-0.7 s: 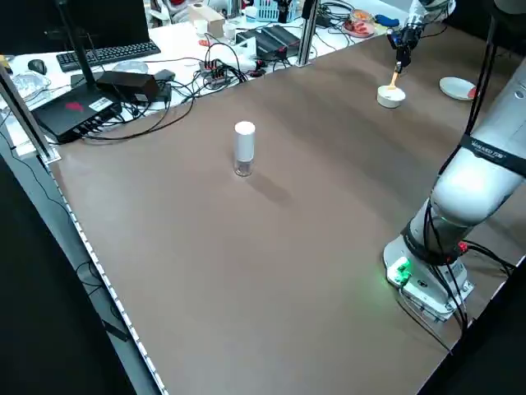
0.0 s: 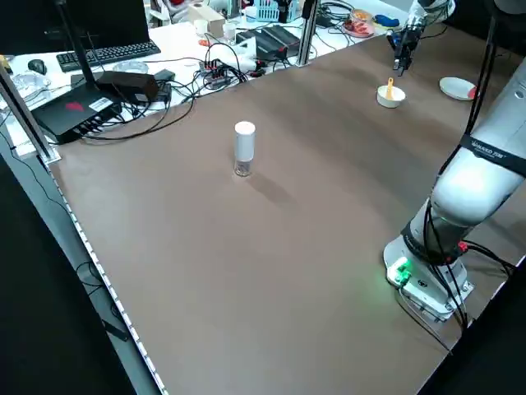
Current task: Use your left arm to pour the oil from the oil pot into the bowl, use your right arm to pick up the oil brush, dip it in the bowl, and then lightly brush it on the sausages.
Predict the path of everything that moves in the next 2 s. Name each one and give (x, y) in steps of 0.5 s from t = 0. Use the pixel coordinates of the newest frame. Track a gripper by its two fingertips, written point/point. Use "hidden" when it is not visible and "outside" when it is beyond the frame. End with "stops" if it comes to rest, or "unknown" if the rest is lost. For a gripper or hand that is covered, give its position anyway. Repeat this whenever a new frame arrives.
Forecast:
robot's right gripper: (400, 75)/(396, 69) (412, 61)/(409, 53) (431, 27)/(428, 20) outside outside

